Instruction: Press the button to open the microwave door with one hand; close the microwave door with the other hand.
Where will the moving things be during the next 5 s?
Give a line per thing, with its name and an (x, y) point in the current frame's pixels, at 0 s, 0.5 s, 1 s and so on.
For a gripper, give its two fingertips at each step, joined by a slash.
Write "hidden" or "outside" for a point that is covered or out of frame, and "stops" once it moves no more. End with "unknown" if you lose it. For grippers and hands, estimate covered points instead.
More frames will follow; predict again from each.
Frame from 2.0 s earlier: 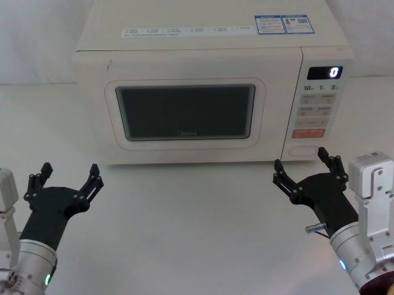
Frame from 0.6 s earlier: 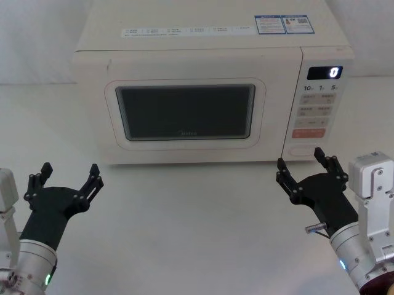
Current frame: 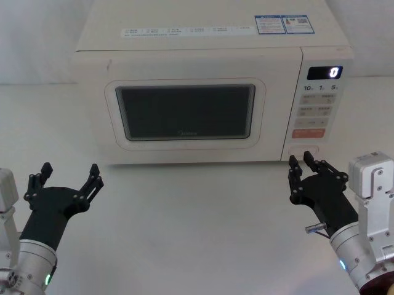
right gripper: (292, 157)/(307, 154) (298, 157)/(303, 156) (300, 155)/(305, 154) (310, 146)/(315, 144) (314, 143)/(319, 142) (310, 148)/(315, 147) (308, 151)/(313, 150) (308, 149)/(313, 148) (309, 148)/(313, 148) (306, 146)/(311, 145) (306, 152)/(311, 152)

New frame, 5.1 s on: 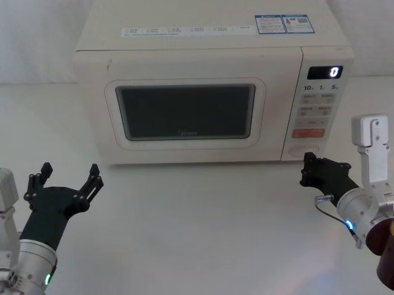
white microwave door with window: (190, 103) (190, 103) (190, 103) (190, 103) (190, 103) (189, 103) (185, 130) (153, 174) (113, 188) (100, 186) (100, 186)
right gripper: (306, 154)/(311, 154) (306, 152)/(311, 151) (305, 150)/(310, 150) (304, 149)/(309, 149) (303, 148)/(308, 147) (301, 147)/(306, 146) (299, 146)/(304, 146) (302, 147)/(306, 146) (306, 148)/(311, 148) (320, 144)/(325, 143) (340, 135)/(345, 134)

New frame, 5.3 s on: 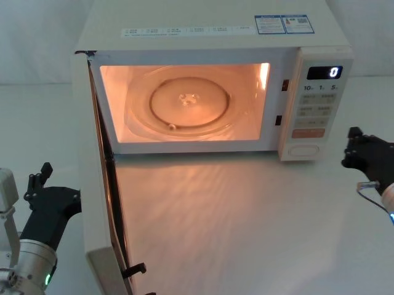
left gripper: (47, 165)/(94, 166) (47, 165)/(94, 166) (47, 165)/(94, 166) (47, 165)/(94, 166) (47, 165)/(94, 166) (47, 165)/(94, 166) (47, 165)/(94, 166) (47, 165)/(94, 166) (55, 164)/(86, 165) (64, 166)/(76, 166) (67, 167)/(72, 167)
right gripper: (352, 129)/(357, 128) (355, 132)/(360, 132) (358, 136)/(363, 135) (361, 139)/(366, 138) (353, 138)/(372, 135) (344, 139)/(381, 134) (340, 140)/(385, 133) stops

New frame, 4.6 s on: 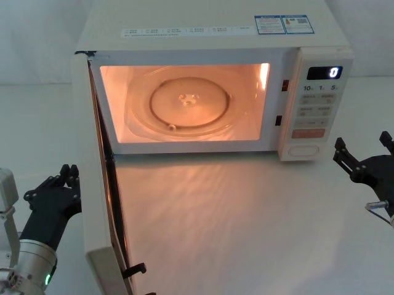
white microwave door with window: (100, 186) (100, 186) (100, 186) (100, 186) (100, 186) (131, 168) (161, 150) (191, 132) (191, 132) (191, 132) (191, 128)
left gripper: (66, 166)/(74, 167) (64, 166)/(69, 167) (48, 164)/(54, 165) (22, 160)/(28, 162) (34, 140)/(41, 146) (81, 140)/(88, 147) (129, 141)/(134, 149) (177, 141)/(180, 151) (229, 147)/(232, 157) (266, 145)/(268, 155) (272, 123)/(274, 131)

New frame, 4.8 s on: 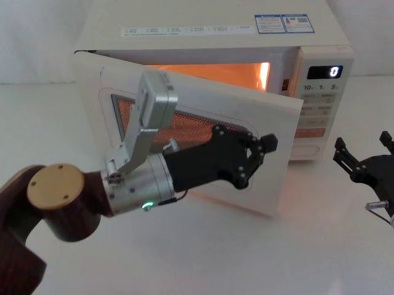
white microwave door with window: (191, 132) (191, 123) (191, 115) (190, 107) (189, 104) stops
left gripper: (273, 136)/(276, 146) (269, 102)/(272, 110) (265, 79)/(268, 85) (260, 65)/(263, 70) (255, 61)/(259, 66) (262, 60)/(265, 66) (233, 84)/(237, 90) (194, 115)/(200, 120) (107, 108)/(113, 110) (52, 116)/(58, 117) (55, 131)/(60, 132)

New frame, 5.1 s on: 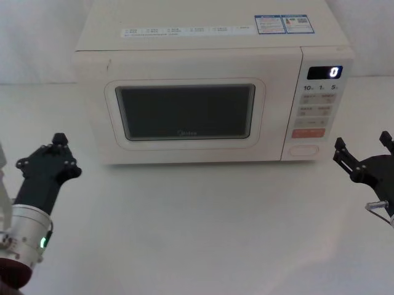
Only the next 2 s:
left gripper: (57, 134)/(63, 135) (75, 150)/(80, 151) (71, 159)/(76, 160) (65, 159)/(82, 159) (60, 158)/(88, 159)

